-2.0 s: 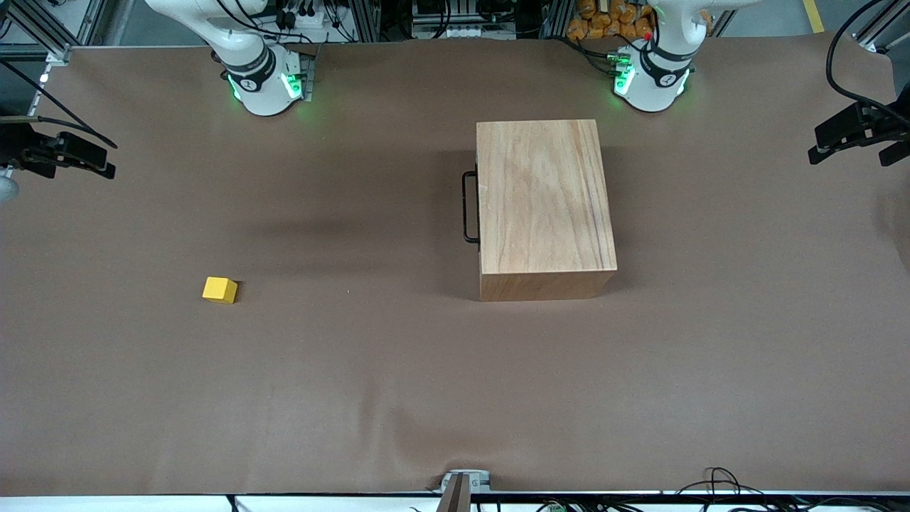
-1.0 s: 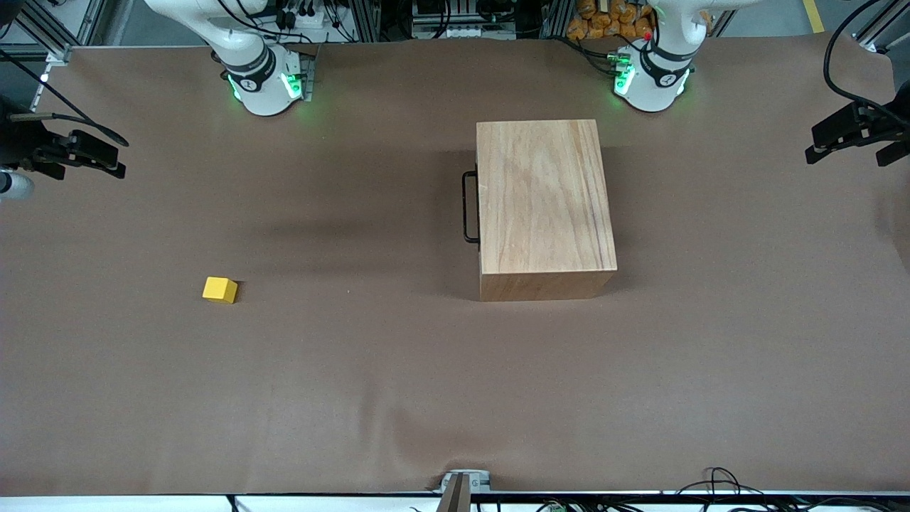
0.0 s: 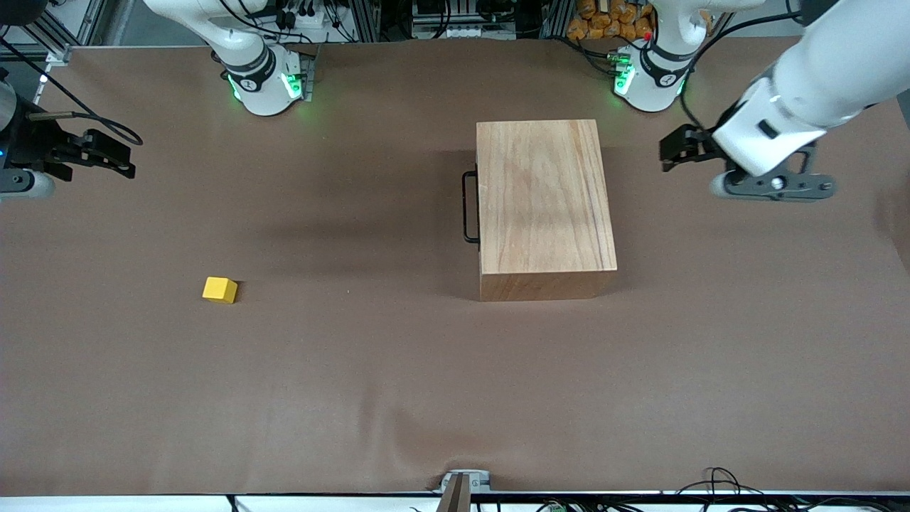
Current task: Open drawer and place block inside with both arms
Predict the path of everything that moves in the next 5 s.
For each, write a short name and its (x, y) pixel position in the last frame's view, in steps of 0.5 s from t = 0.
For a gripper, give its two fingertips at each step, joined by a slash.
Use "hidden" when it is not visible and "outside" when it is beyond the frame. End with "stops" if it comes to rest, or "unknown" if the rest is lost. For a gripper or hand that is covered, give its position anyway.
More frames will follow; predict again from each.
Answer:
wooden drawer with black handle: (535, 208) (535, 208) (535, 208) (535, 208) (535, 208) (535, 208) (535, 208) (534, 208) (526, 208) (511, 208) (497, 208)
robot's left gripper: (668, 166)/(726, 168) (569, 179)/(623, 175) (501, 194)/(550, 184) (438, 201)/(483, 191) (418, 208)/(459, 198) (424, 211)/(465, 201) (431, 218)/(470, 209) (427, 216)/(465, 207) (416, 215)/(455, 208) (399, 210)/(438, 205) (385, 204)/(425, 202)
robot's right gripper: (74, 176)/(132, 173) (72, 172)/(130, 170) (61, 173)/(119, 172) (40, 178)/(98, 181) (20, 195)/(78, 200) (19, 199)/(77, 204) (20, 199)/(77, 205) (21, 199)/(78, 205) (31, 204)/(87, 209) (64, 221)/(117, 224) (109, 242)/(157, 243)

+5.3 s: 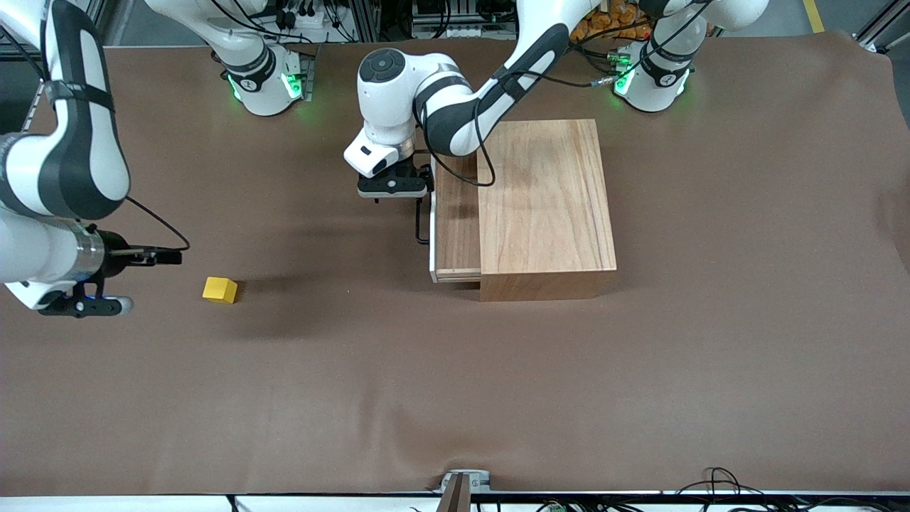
yellow block: (220, 290) (220, 290) (220, 290) (220, 290) (218, 290) (210, 294) (202, 296) (205, 296) (326, 253) (423, 217) (452, 215)
robot's left gripper: (376, 199)/(416, 198) (359, 193)/(400, 195) (352, 183)/(395, 184) (400, 173)/(450, 166) (506, 186)/(562, 184) (637, 205)/(697, 210) (724, 160)/(787, 166) (791, 125)/(857, 129) (801, 133)/(865, 136) (806, 142)/(871, 143) (805, 143)/(870, 142)
robot's right gripper: (132, 259)/(179, 259) (168, 291)/(210, 291) (187, 297)/(225, 297) (199, 291)/(235, 292) (205, 290)/(231, 290) (199, 294)/(221, 294) (163, 306)/(188, 306) (197, 297)/(223, 297) (315, 257)/(342, 254) (416, 219)/(442, 215) (437, 212)/(461, 209)

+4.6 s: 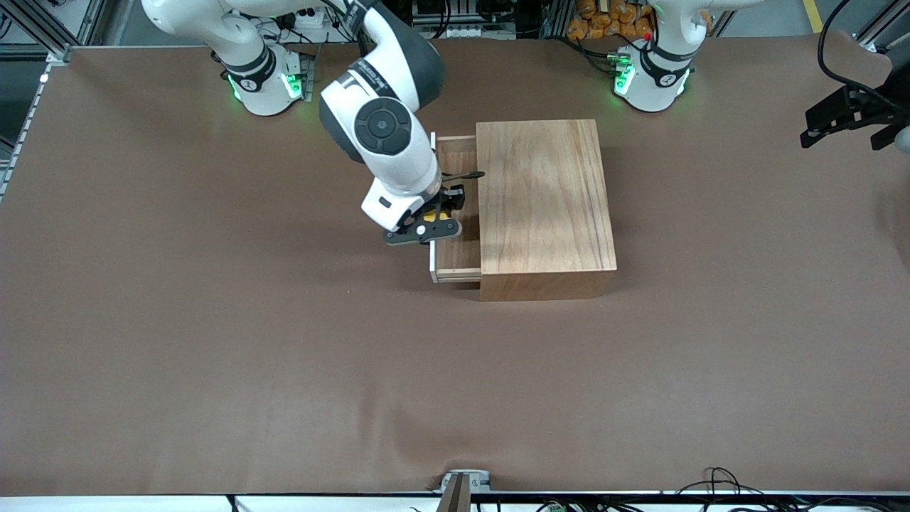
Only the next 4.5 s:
yellow block: (435, 213) (453, 215) (456, 215) (456, 217) stops
robot's right gripper: (423, 216)/(448, 212) (438, 213)/(462, 210) (440, 212)/(466, 210) (434, 210)/(475, 208) (426, 218)/(469, 217) (356, 251)/(403, 251) (237, 270)/(287, 268) (143, 246)/(199, 248) (33, 198)/(93, 202) (15, 174)/(75, 177)

